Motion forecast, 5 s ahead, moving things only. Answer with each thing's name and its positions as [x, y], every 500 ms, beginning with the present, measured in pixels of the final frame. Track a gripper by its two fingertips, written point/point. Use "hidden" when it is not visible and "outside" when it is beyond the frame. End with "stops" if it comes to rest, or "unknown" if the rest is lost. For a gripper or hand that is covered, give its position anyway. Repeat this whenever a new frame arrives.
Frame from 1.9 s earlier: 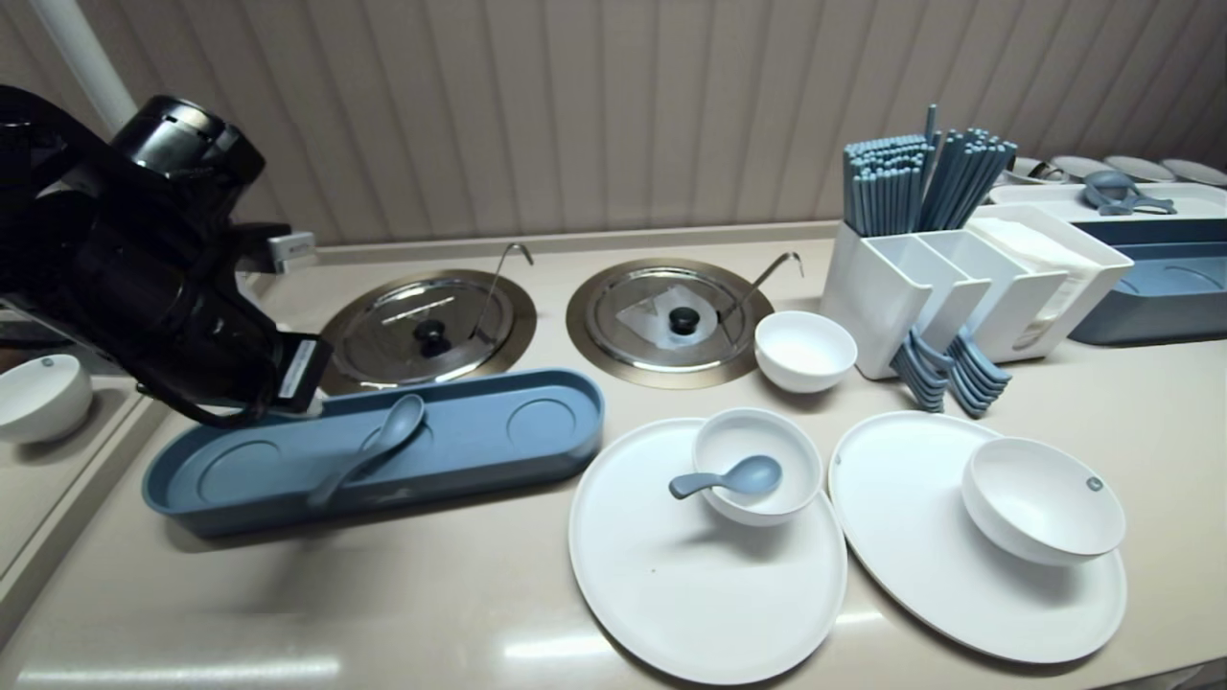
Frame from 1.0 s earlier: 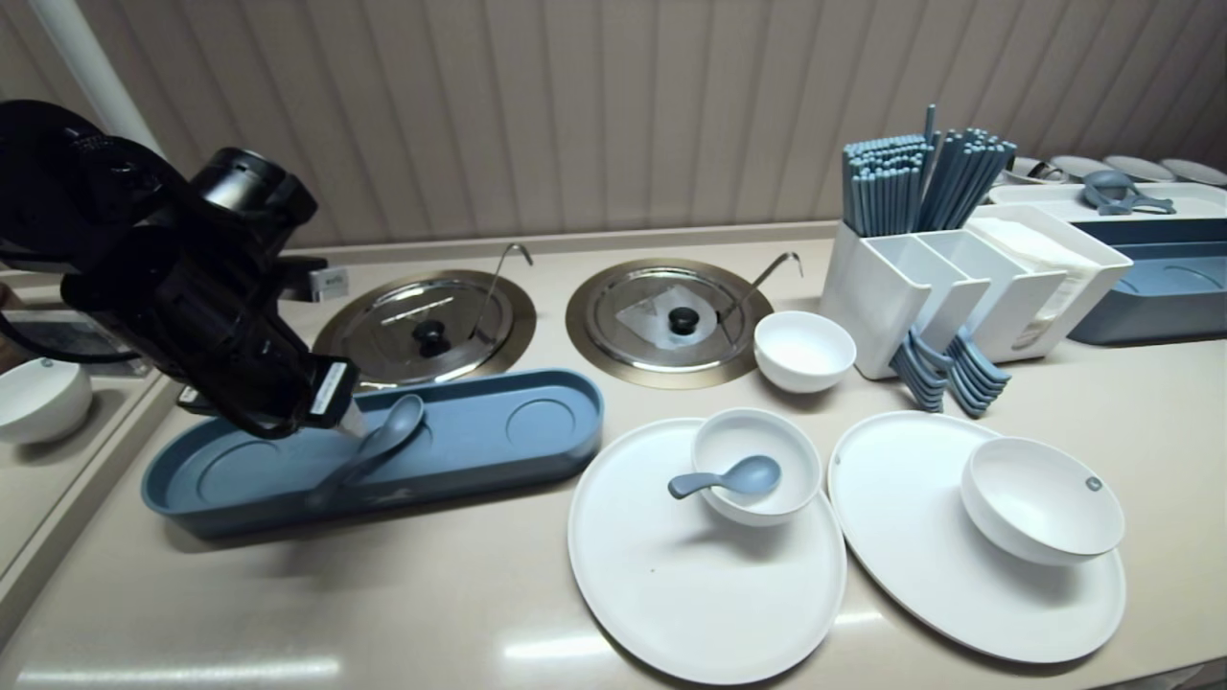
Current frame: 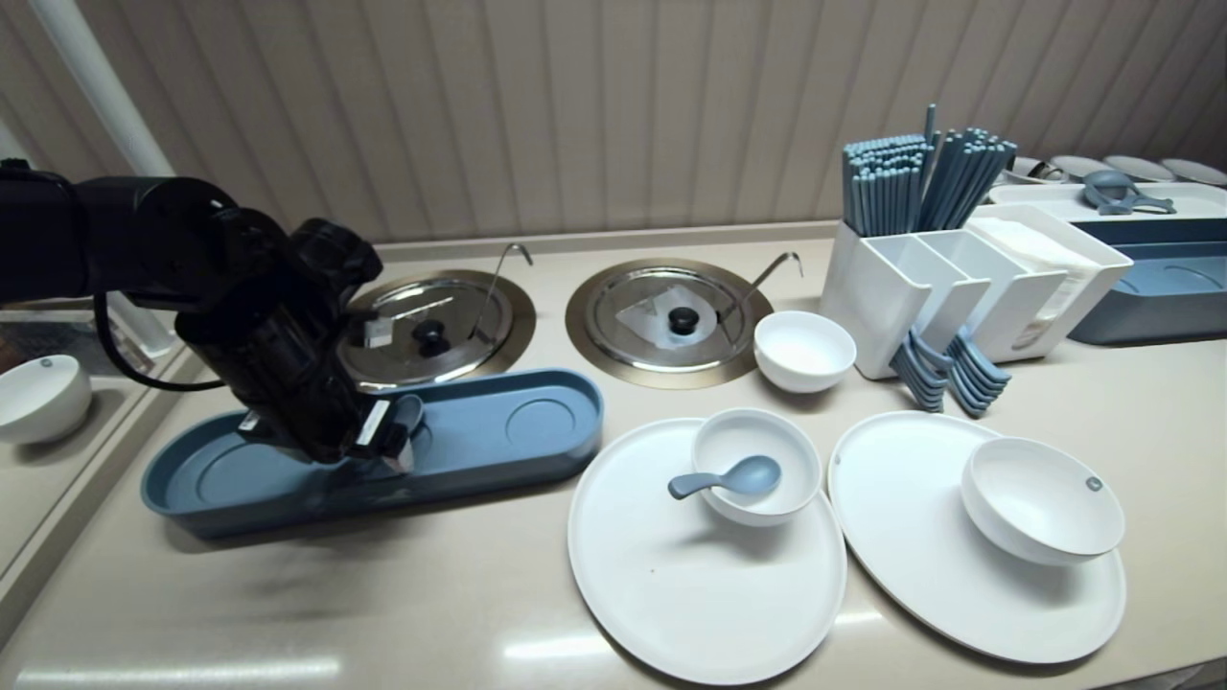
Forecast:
blue soup spoon: [374, 447] [373, 447] [367, 442] [346, 409] [336, 390] [335, 374] [352, 364] [353, 359] [355, 362] [381, 376] [395, 378]
blue chopstick: [916, 207] [916, 207] [916, 207] [916, 207] [914, 207] [886, 207] [808, 209] [731, 210] [655, 212] [571, 213] [491, 215]
blue chopstick: [922, 224] [922, 224] [922, 224] [922, 224] [920, 224] [893, 225] [817, 226] [742, 228] [668, 229] [587, 230] [508, 232]
robot's left gripper: [326, 429]/[420, 450] [346, 436]/[401, 448] [368, 439]/[377, 441] [346, 404]/[357, 406] [333, 376]/[344, 377] [333, 375]/[344, 377] [347, 363]/[358, 365] [352, 358]/[363, 360] [352, 359]/[363, 361] [381, 376]/[391, 378] [388, 374]/[399, 376]

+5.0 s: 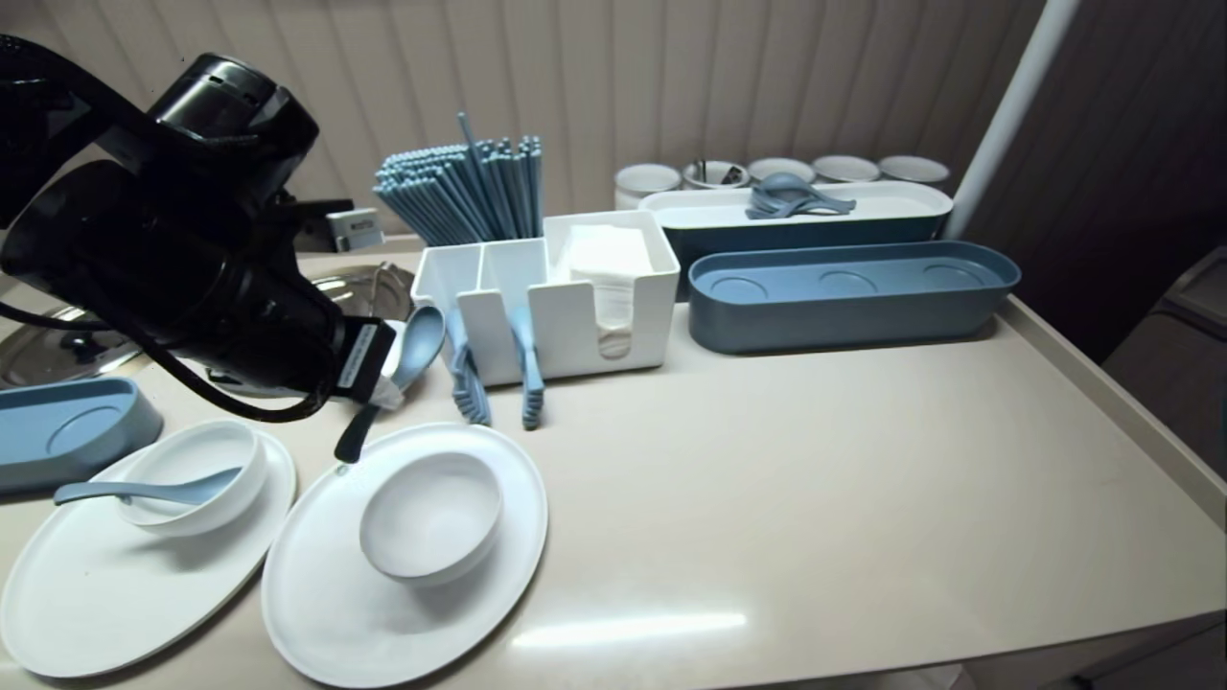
blue soup spoon: [395, 378] [393, 442] [383, 500] [395, 523] [401, 538] stops
robot's left gripper: [388, 374]/[399, 376] [391, 434]/[401, 438] [373, 491]/[382, 497] [382, 511]/[391, 517] [361, 502]/[414, 539] [344, 457]/[426, 502] [326, 432]/[422, 476] [321, 409]/[426, 448] [327, 409]/[402, 436] [363, 404]/[366, 405] [358, 404]/[361, 405]

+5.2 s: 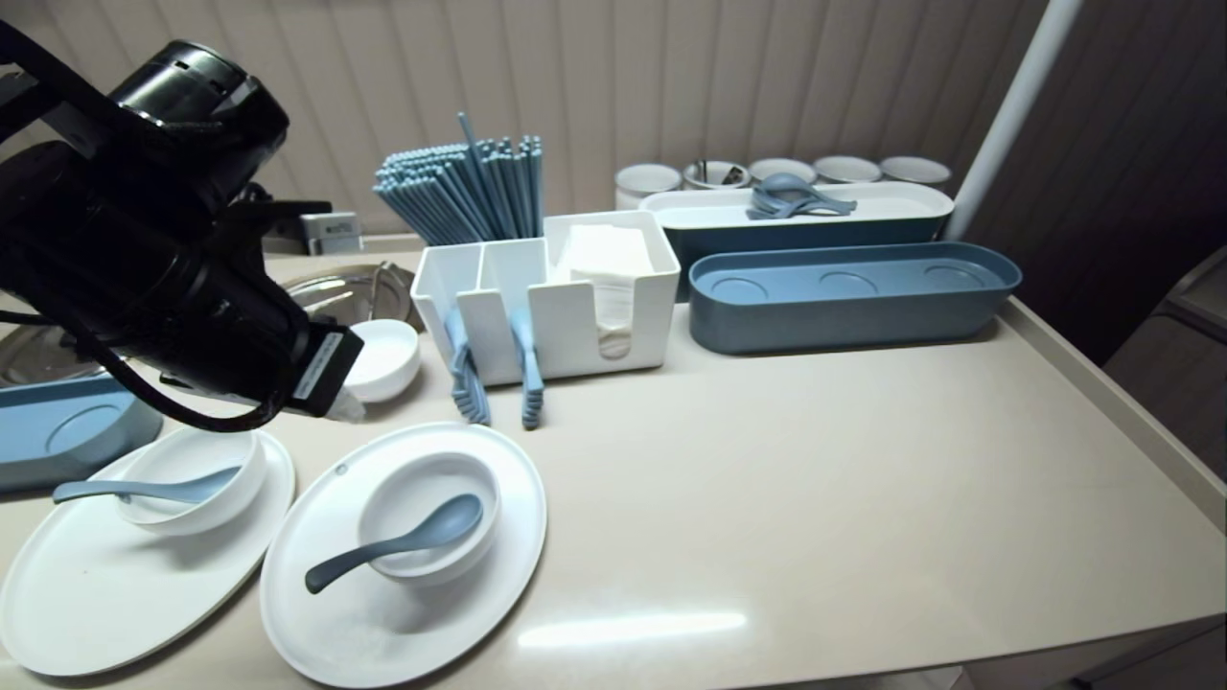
blue soup spoon: [403, 540] [403, 540] [403, 540] [398, 570] [391, 618] [383, 667] [388, 686] stops
blue chopstick: [491, 215] [491, 215] [491, 215] [489, 224] [485, 240] [482, 256] [478, 265] stops
blue chopstick: [508, 232] [508, 232] [508, 232] [506, 242] [504, 258] [501, 275] [499, 285] stops
robot's left gripper: [362, 390]/[365, 391] [360, 382]/[364, 383] [373, 354]/[376, 354] [388, 284]/[392, 284] [385, 241]/[389, 241] [382, 235]/[386, 235] [384, 232]/[387, 232] [391, 235]/[442, 229] [425, 237]/[509, 219] [444, 239]/[539, 218] [459, 252]/[559, 234]

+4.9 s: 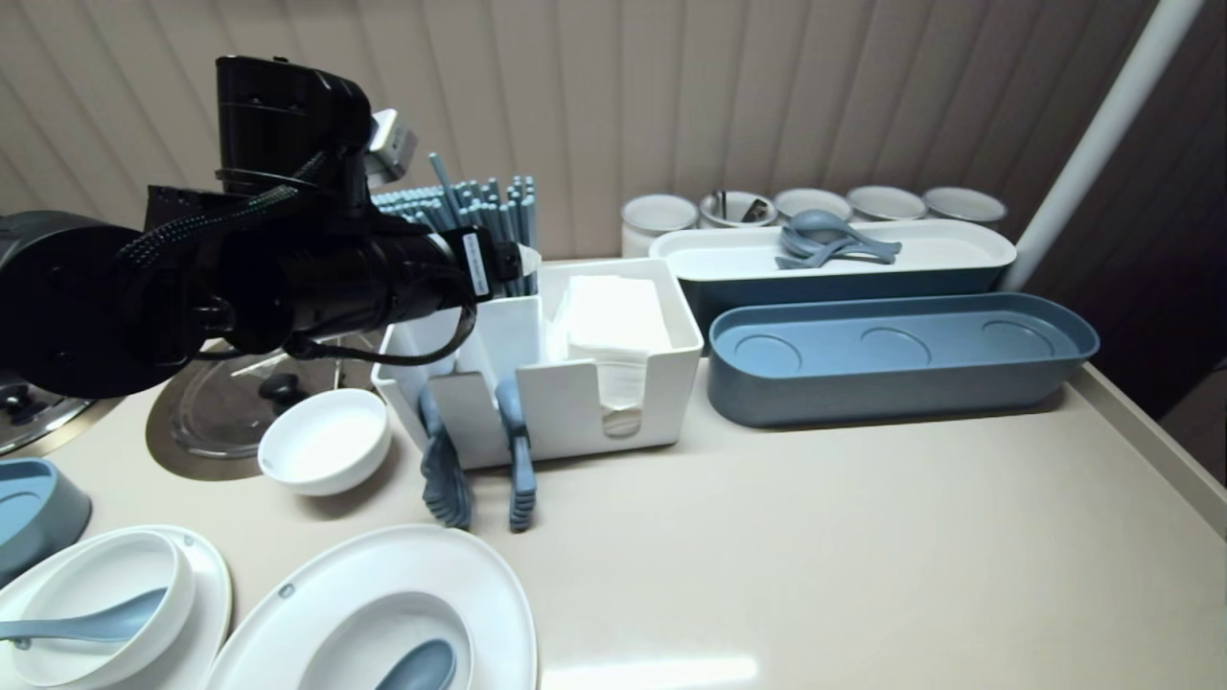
blue chopstick: [477, 266] [477, 266] [477, 266] [477, 266] [478, 267] [480, 275] [483, 282] [486, 288] [493, 288] [495, 284] [471, 252]
blue chopstick: [498, 286] [498, 286] [498, 286] [498, 286] [498, 286] [499, 286] [500, 287] [501, 288] [504, 288] [503, 284] [479, 250]
robot's left gripper: [456, 255]/[555, 237] [476, 239]/[559, 227] [518, 237]/[521, 237] [513, 244]/[516, 244] [499, 212]/[503, 212] [484, 224]/[531, 225] [470, 221]/[553, 220] [473, 228]/[566, 226] [513, 225]/[525, 225] [509, 213]/[519, 213] [467, 159]/[479, 158]

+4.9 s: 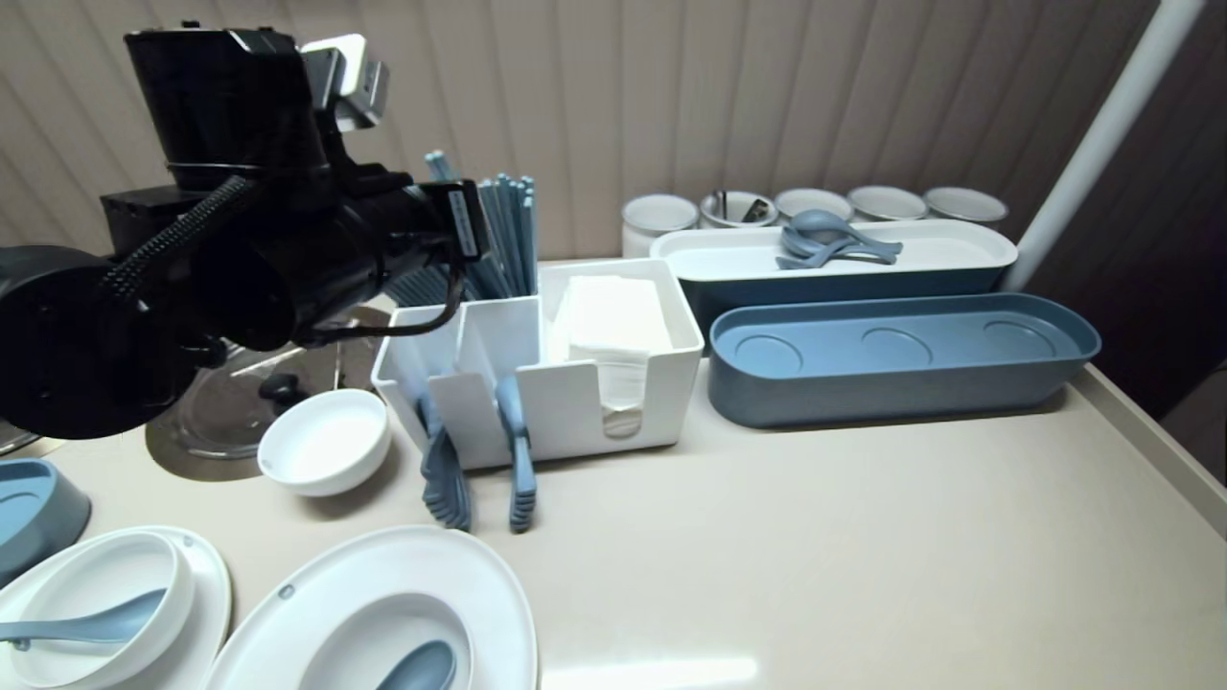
blue chopstick: [479, 264] [449, 219] [420, 183] [390, 166] [352, 176] [306, 203] [302, 251] [293, 298] [274, 356] [264, 455] [258, 519]
blue chopstick: [487, 263] [457, 217] [428, 180] [398, 162] [360, 172] [315, 199] [311, 248] [303, 296] [283, 355] [274, 453] [268, 519]
robot's left gripper: [480, 180]/[491, 179] [434, 120]/[446, 118] [395, 78]/[408, 75] [359, 64]/[372, 61] [310, 42]/[324, 39] [289, 112]/[303, 111] [286, 166]/[300, 166] [286, 210]/[300, 211] [269, 278]/[281, 282] [271, 361]/[282, 367] [273, 409]/[282, 415]

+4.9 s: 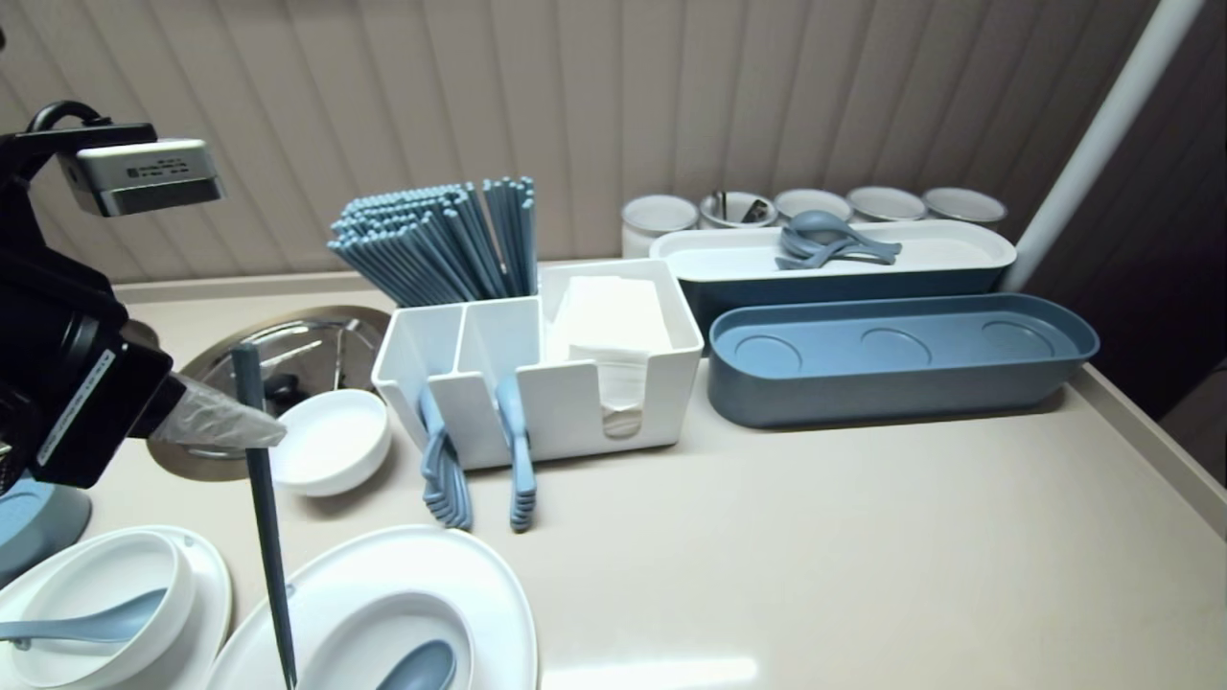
blue chopstick: [263, 514] [230, 551] [256, 567] [286, 582] [319, 586] [353, 590] [380, 585] [388, 587] [395, 589] stops
blue chopstick: [272, 514] [238, 551] [263, 568] [293, 584] [326, 588] [358, 592] [387, 586] [404, 595] [422, 604] [433, 610] [433, 612]
robot's left gripper: [276, 403]/[285, 410] [257, 430]/[266, 438] [271, 459]/[279, 467] [331, 484]/[338, 491] [370, 509]/[376, 516] [392, 524]/[399, 530] [420, 522]/[427, 528] [410, 520]/[418, 527] [390, 511]/[417, 536] [375, 497]/[430, 548] [341, 467]/[412, 526]

